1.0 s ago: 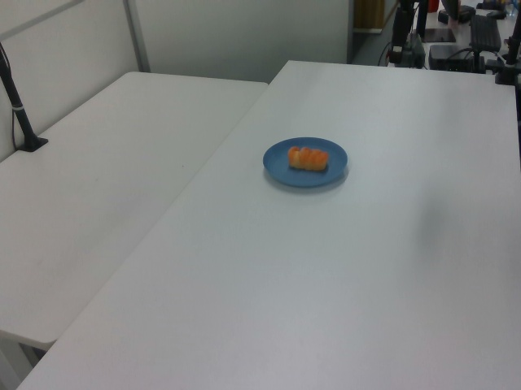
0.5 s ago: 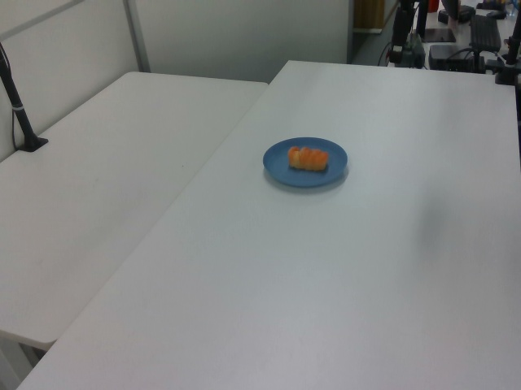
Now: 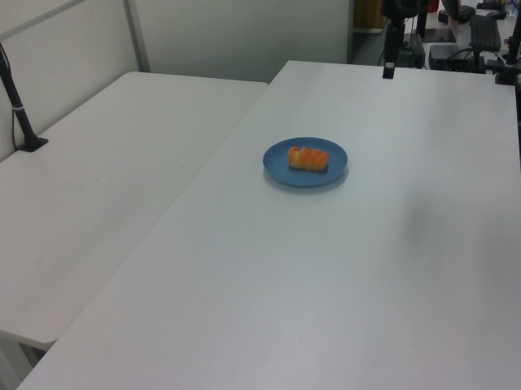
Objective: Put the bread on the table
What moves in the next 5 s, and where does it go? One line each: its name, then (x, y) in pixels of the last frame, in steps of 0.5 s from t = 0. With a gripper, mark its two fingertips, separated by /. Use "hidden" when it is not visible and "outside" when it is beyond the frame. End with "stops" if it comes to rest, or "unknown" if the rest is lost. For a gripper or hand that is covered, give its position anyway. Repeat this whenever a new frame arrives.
orange bread loaf: (309, 159) (309, 159) (309, 159) (309, 159) (309, 159) (308, 159) (307, 157) (308, 141) (318, 110) (354, 86) (387, 84)
gripper: (391, 64)/(388, 78) (348, 83)/(341, 98) (330, 105)/(321, 120) (319, 130)/(309, 145) (313, 142)/(302, 159) (313, 148)/(304, 165) (308, 155)/(305, 161) (304, 141)/(301, 146) (318, 106)/(314, 111) (354, 83)/(351, 88) (389, 81)/(387, 86)

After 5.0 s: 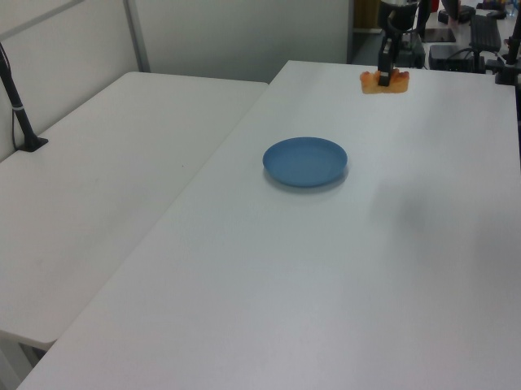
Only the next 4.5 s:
orange bread loaf: (384, 82) (422, 104) (442, 150) (427, 177) (415, 185) stops
gripper: (387, 80)/(384, 85) (423, 100)/(422, 105) (443, 150)/(444, 155) (427, 173)/(427, 179) (415, 179)/(414, 190) (417, 169)/(412, 189) (405, 107)/(398, 126) (415, 52)/(403, 63) (400, 48)/(389, 59) (385, 52)/(381, 66)

